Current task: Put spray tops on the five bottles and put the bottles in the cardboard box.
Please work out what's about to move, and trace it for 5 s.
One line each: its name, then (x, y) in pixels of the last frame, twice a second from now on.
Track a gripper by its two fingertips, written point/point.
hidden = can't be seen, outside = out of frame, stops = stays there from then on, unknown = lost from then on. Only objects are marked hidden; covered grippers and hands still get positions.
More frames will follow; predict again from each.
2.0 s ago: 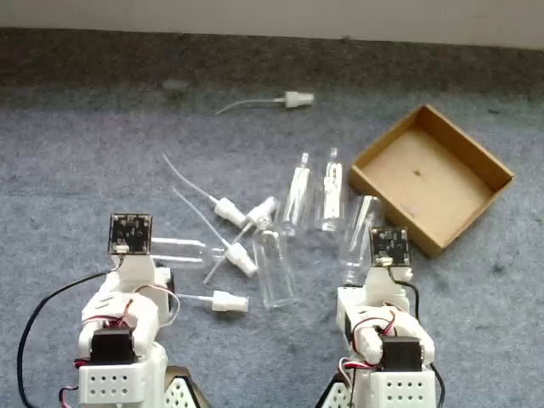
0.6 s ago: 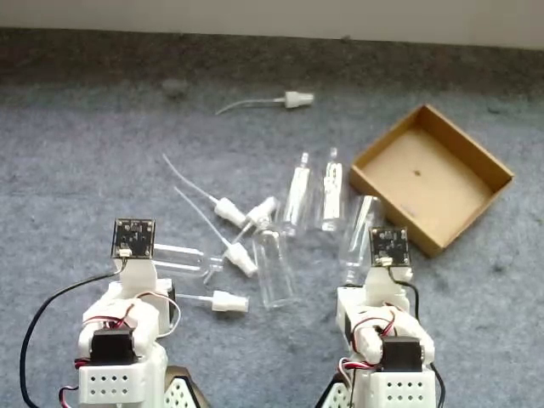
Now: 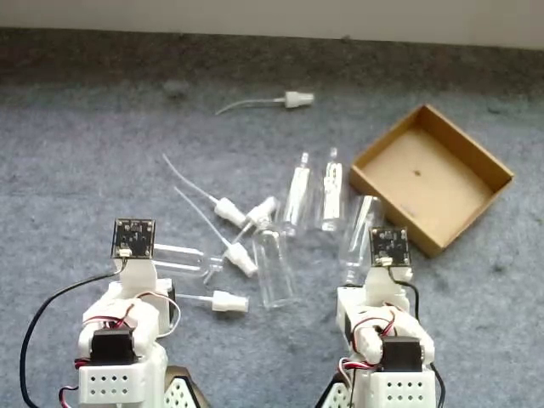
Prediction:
clear plastic bottle: (360, 237) (360, 237) (362, 235) (367, 231) (371, 227) stops
right gripper: (359, 290)/(374, 290) (359, 290)/(374, 290) (366, 285)/(382, 285) (385, 274)/(401, 274) (404, 262)/(421, 262) (394, 251)/(415, 247) (366, 241)/(393, 229) (320, 194)/(351, 185) (305, 181)/(344, 178) stops

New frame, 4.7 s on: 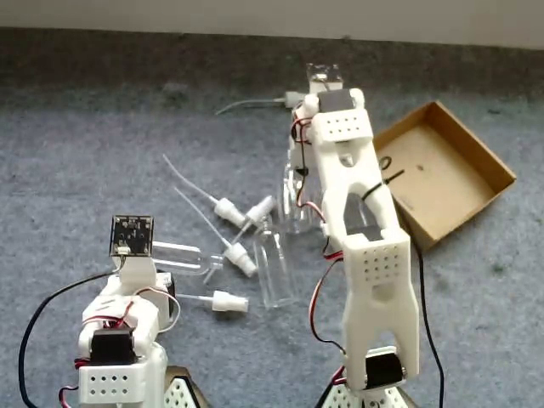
clear plastic bottle: (329, 192) (326, 192) (324, 187) (323, 179) hidden (360, 195) (363, 227) (354, 243) (349, 245) (344, 248) (343, 250)
clear plastic bottle: (295, 196) (286, 197) stops
left gripper: (139, 284)/(155, 284) (139, 284)/(155, 284) (139, 284)/(155, 284) (139, 284)/(155, 284) (139, 283)/(154, 285) (131, 280)/(146, 283) (112, 269)/(128, 273) (101, 257)/(117, 265) (101, 256)/(116, 267) (102, 254)/(115, 268) (133, 262)/(141, 286)
right gripper: (302, 177)/(342, 174) (302, 185)/(341, 182) (302, 182)/(340, 179) (308, 157)/(347, 154) (324, 148)/(365, 145) (338, 181)/(382, 176) (338, 219)/(382, 211) (325, 241)/(367, 231) (320, 241)/(362, 232) (316, 241)/(358, 233) (315, 244)/(357, 235)

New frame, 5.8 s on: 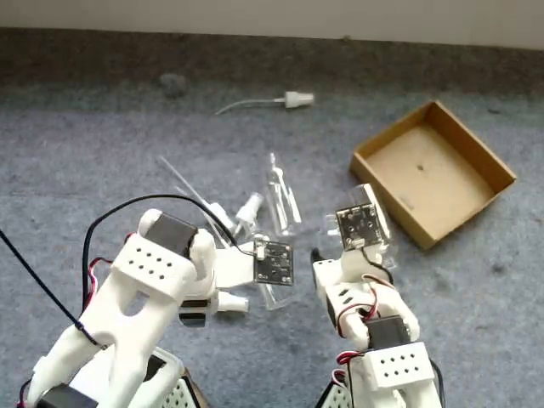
clear plastic bottle: (343, 253) (343, 253) (343, 253) (344, 251) (346, 247) (348, 244) (341, 252) (341, 252) (331, 246) (313, 235) (309, 228)
white spray top with tube: (217, 300) (217, 300) (217, 300) hidden hidden hidden hidden (220, 204) (222, 208) (195, 198) (208, 167)
left gripper: (196, 276)/(194, 320) (210, 280)/(205, 321) (221, 289)/(217, 317) (231, 278)/(228, 301) (241, 261)/(239, 282) (251, 244)/(250, 263) (244, 200)/(254, 217) (224, 179)/(242, 189) (222, 178)/(242, 188) (190, 165)/(212, 171) (199, 137)/(228, 143)
right gripper: (314, 249)/(356, 239) (314, 249)/(356, 239) (315, 249)/(357, 239) (317, 246)/(358, 237) (318, 241)/(360, 234) (320, 237)/(362, 231) (314, 247)/(355, 238) (314, 247)/(355, 238) (303, 240)/(344, 229) (284, 224)/(324, 209) (279, 214)/(321, 201)

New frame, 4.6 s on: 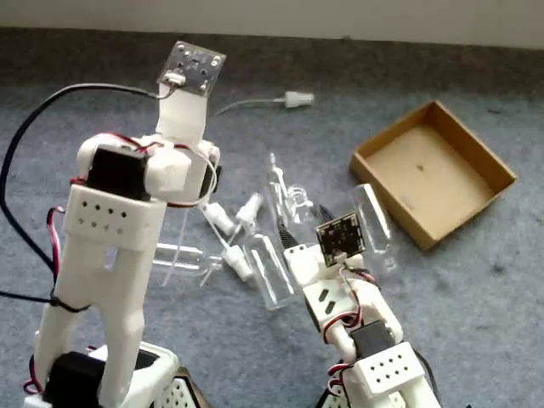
clear plastic bottle: (309, 232) (309, 227) (309, 223) (309, 219) (309, 220) (308, 220) (308, 221) (308, 221) (309, 221) (312, 220) (314, 220)
white spray top with tube: (188, 196) (214, 160) (239, 124) (259, 97) (254, 99) (266, 128) (278, 156) (285, 173) (287, 177) (293, 186) (295, 190)
left gripper: (182, 161)/(205, 167) (203, 131)/(234, 137) (225, 101)/(263, 106) (240, 78)/(286, 83) (229, 88)/(281, 87) (242, 115)/(290, 117) (256, 143)/(298, 148) (264, 160)/(303, 167) (267, 164)/(306, 171) (273, 172)/(310, 180) (276, 180)/(317, 192)
right gripper: (280, 221)/(320, 205) (279, 212)/(321, 200) (278, 203)/(323, 195) (278, 196)/(324, 191) (278, 198)/(323, 193) (278, 199)/(322, 193) (277, 201)/(320, 192) (277, 201)/(320, 192) (278, 202)/(318, 190) (279, 203)/(315, 185) (280, 205)/(315, 184)

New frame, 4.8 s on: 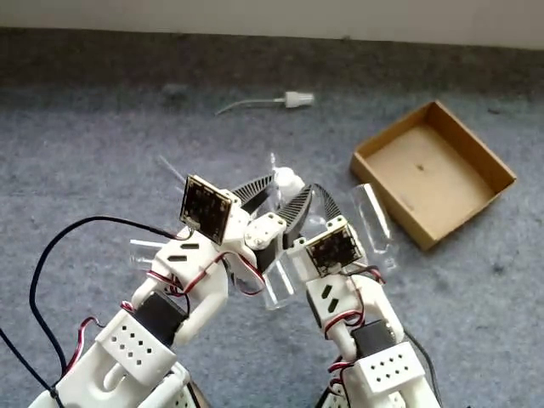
clear plastic bottle: (314, 220) (314, 220) (313, 220) (311, 220) (312, 221) (316, 224) (323, 225) (334, 220) (326, 209) (310, 209) (311, 210)
white spray top with tube: (294, 190) (294, 189) (292, 186) (297, 184) (301, 182) (320, 176) (326, 177) (338, 172) (330, 158) (307, 159) (308, 160)
left gripper: (275, 175)/(312, 184) (276, 184)/(320, 199) (270, 181)/(312, 196) (268, 180)/(305, 199) (234, 188)/(276, 202) (203, 190)/(246, 195) (206, 204)/(248, 209) (223, 221)/(263, 230) (260, 245)/(293, 262) (271, 253)/(302, 274) (259, 234)/(293, 252)
right gripper: (280, 205)/(314, 184) (280, 205)/(316, 184) (280, 205)/(317, 188) (280, 204)/(320, 190) (282, 204)/(324, 192) (285, 200)/(331, 199) (293, 201)/(339, 200) (309, 194)/(354, 193) (298, 183)/(347, 183) (277, 186)/(327, 184) (278, 185)/(328, 184)

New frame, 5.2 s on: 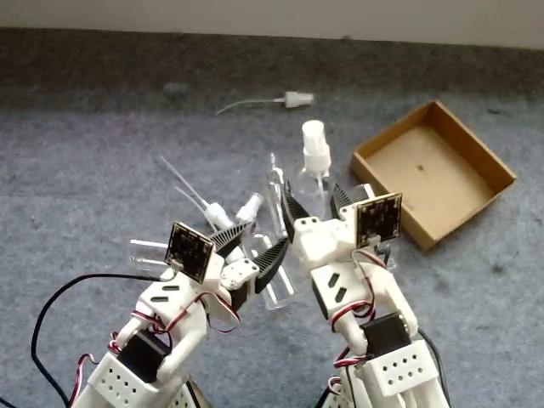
clear plastic bottle: (317, 208) (379, 197) (435, 188) (441, 176) (442, 156) (443, 137) (443, 120) (442, 112) (442, 112) (443, 117) (444, 122)
white spray top with tube: (317, 157) (393, 149) (460, 144) (459, 132) (456, 114) (454, 97) (452, 81) (452, 72) (452, 72) (457, 78) (461, 83)
left gripper: (252, 223)/(288, 237) (249, 223)/(279, 233) (242, 224)/(259, 227) (232, 224)/(248, 225) stops
right gripper: (286, 181)/(337, 183) (357, 167)/(403, 176) (419, 155)/(463, 170) (423, 143)/(466, 155) (424, 128)/(465, 138) (425, 113)/(464, 122) (426, 99)/(462, 107) (426, 92)/(462, 100) (426, 92)/(462, 100) (426, 97)/(463, 106) (427, 102)/(464, 110)

